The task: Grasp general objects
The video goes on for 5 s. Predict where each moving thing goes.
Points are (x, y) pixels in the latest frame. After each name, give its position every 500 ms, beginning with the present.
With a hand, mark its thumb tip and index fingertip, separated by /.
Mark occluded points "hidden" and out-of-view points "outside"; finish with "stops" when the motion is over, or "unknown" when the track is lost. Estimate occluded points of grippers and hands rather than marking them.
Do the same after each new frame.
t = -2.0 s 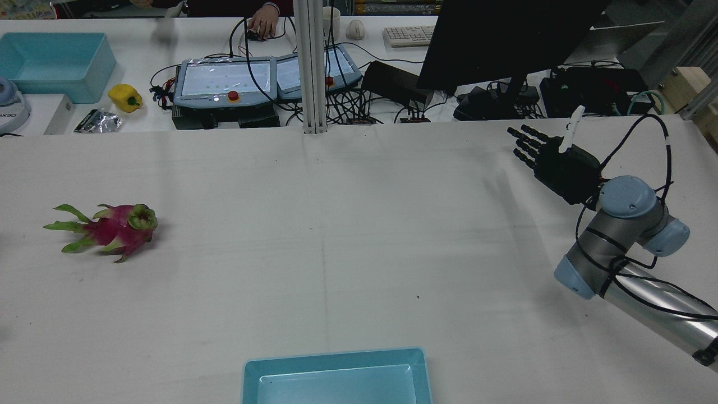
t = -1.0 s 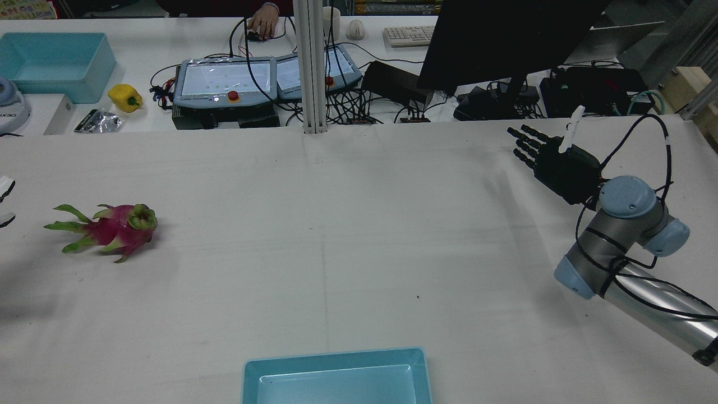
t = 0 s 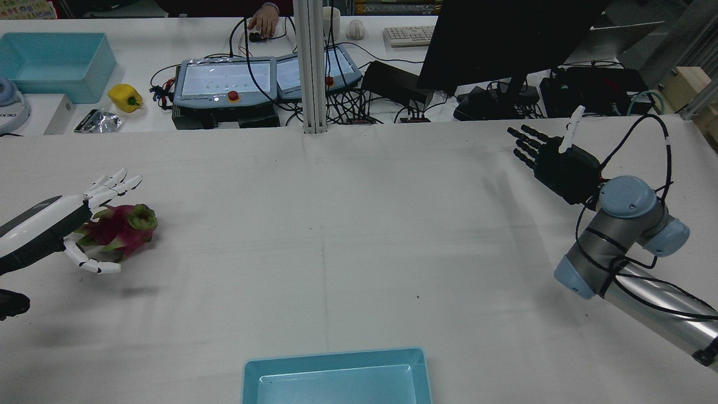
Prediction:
left robot hand: (120, 267)/(141, 178) (131, 258)/(154, 182) (147, 259)/(168, 176) (150, 262)/(168, 176) (150, 261)/(169, 178) (150, 258)/(169, 179) (150, 256)/(169, 181) (149, 250)/(170, 187) (150, 250)/(168, 207) (153, 248)/(159, 232) (152, 235)/(150, 221)

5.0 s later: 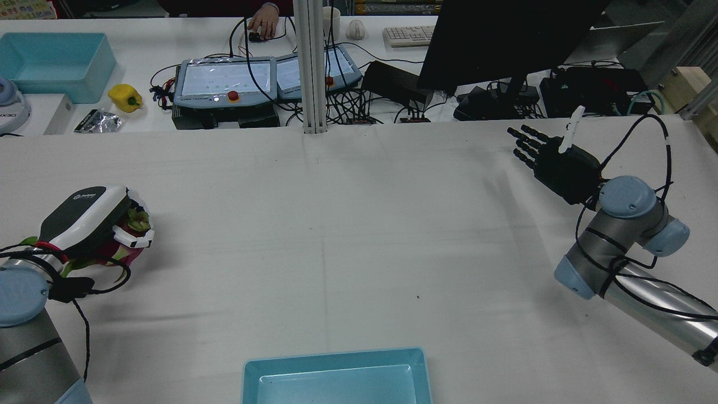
pink dragon fruit: (105, 238) (132, 243) (174, 267) (217, 291) (251, 318) (275, 346) (295, 376) (309, 398) (331, 403) stops
left robot hand: (151, 235)/(149, 221) (179, 238)/(178, 224) (217, 266)/(222, 254) (256, 295)/(267, 284) (282, 325)/(299, 314) (299, 364)/(322, 353) (317, 396)/(346, 392) (313, 403)/(362, 403) (308, 403)/(395, 403) (307, 403)/(425, 340) (277, 365)/(358, 279)

